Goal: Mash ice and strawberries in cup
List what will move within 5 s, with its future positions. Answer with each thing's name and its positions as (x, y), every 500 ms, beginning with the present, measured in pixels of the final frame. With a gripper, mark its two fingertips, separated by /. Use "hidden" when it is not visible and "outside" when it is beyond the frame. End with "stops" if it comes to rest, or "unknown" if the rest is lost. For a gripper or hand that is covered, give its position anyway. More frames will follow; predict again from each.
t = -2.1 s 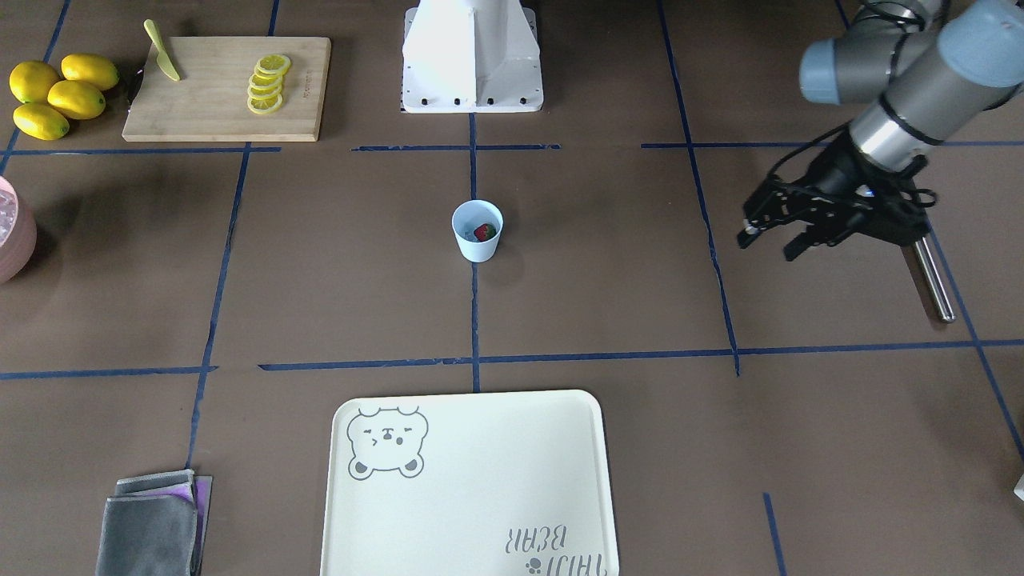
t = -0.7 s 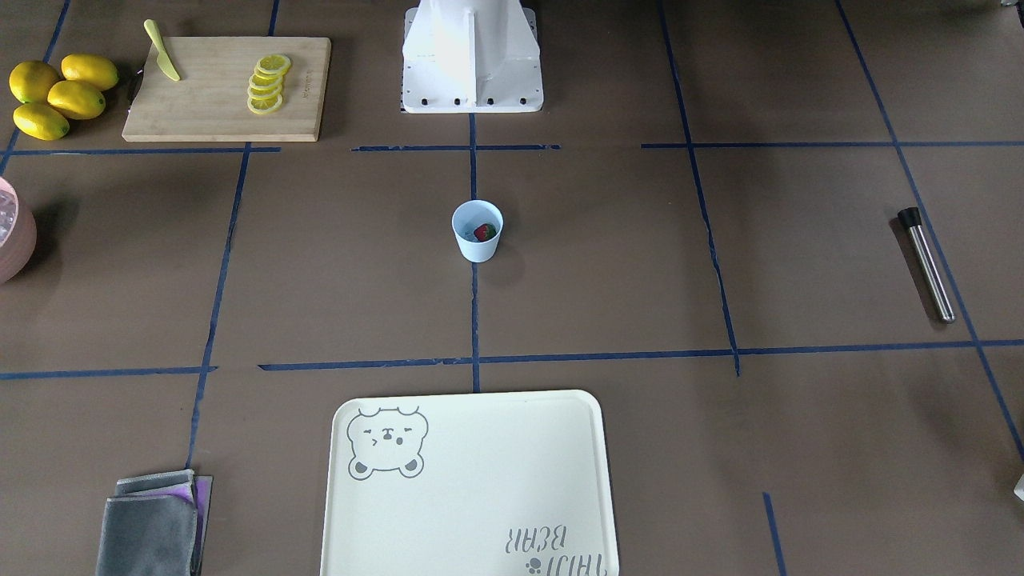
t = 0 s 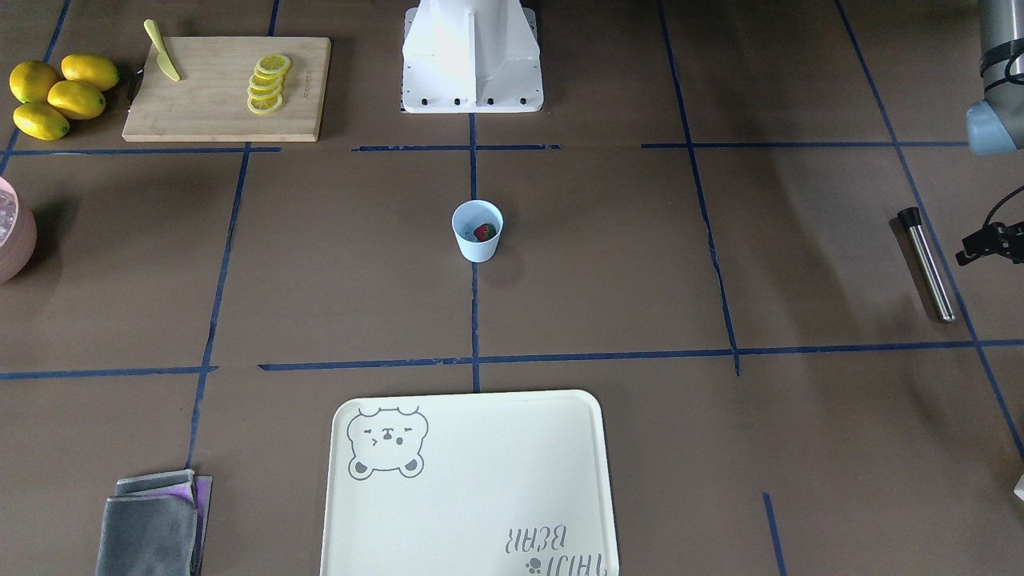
steel muddler with black tip: (926, 264) (926, 264) (926, 264) (921, 266) (913, 268) (823, 252) (649, 218) (476, 184) (462, 187) (456, 192) (457, 200)
robot's left gripper: (1012, 259)/(962, 259) (982, 264)/(935, 266) (961, 267)/(916, 268) (944, 269)/(909, 269) (925, 273)/(910, 273) (850, 276)/(834, 271) (630, 243)/(614, 229) (480, 204)/(464, 188) (452, 191)/(436, 178) (456, 208)/(440, 196) (458, 219)/(443, 207)

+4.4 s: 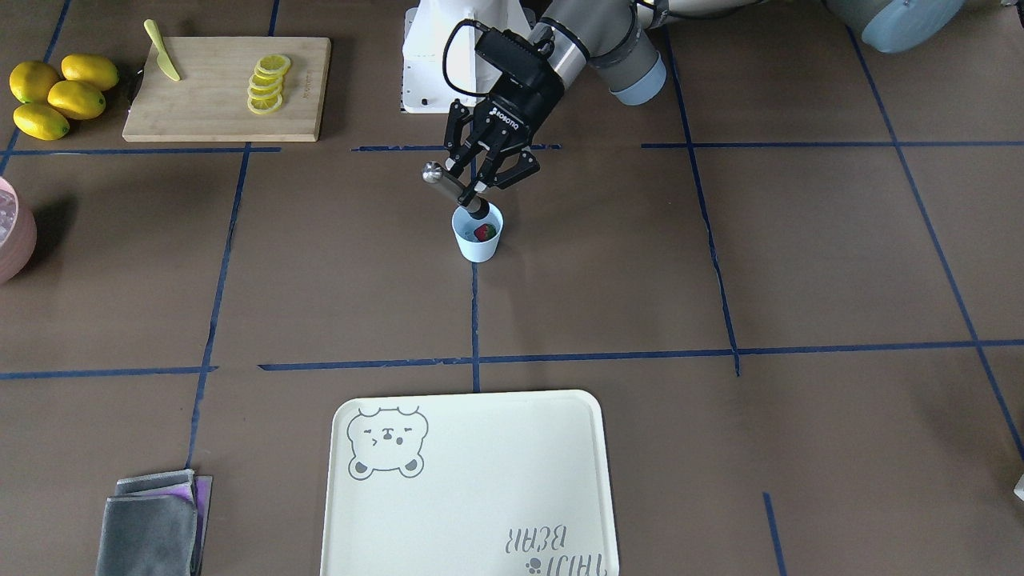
steel muddler with black tip: (456, 190) (457, 198) (457, 206) (456, 200) (451, 178) (478, 168) (618, 199) (758, 231) (854, 250) (881, 250) (909, 251)
robot's left gripper: (456, 205)/(441, 193) (457, 215)/(442, 203) (459, 224)/(444, 212) (459, 223)/(445, 212) (446, 204)/(432, 192) (469, 180)/(450, 167) (582, 241)/(562, 234) (765, 281)/(744, 276) (885, 249)/(865, 249) (915, 253)/(898, 256) (921, 260)/(905, 261)

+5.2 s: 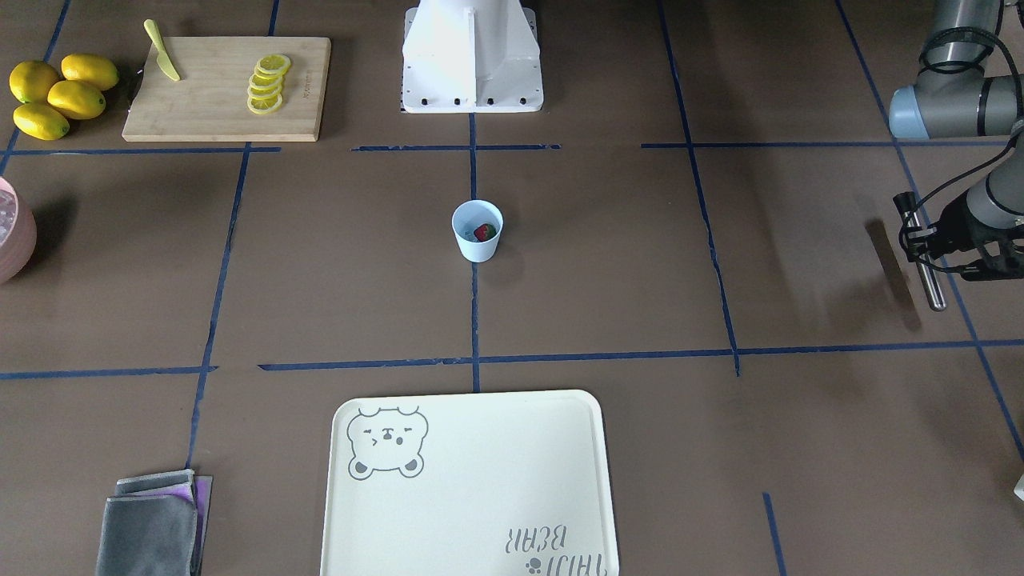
robot's left gripper: (924, 257)/(907, 258) (928, 255)/(911, 256) (928, 257)/(912, 258) (947, 255)/(900, 258) (996, 249)/(944, 250) outside outside outside outside outside outside

